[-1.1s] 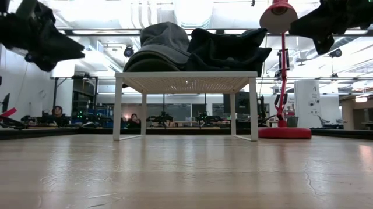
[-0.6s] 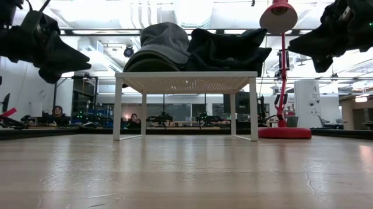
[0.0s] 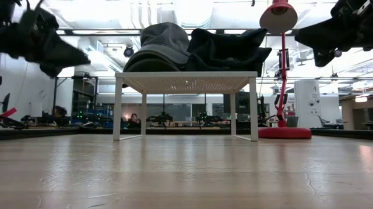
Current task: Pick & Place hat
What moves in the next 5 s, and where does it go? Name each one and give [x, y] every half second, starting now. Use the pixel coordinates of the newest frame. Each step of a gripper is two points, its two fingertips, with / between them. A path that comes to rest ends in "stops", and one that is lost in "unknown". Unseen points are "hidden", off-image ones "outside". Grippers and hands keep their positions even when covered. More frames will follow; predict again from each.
robot's right gripper: [299, 32]/[296, 37] [298, 44]/[296, 48] [301, 35]/[297, 40] stops

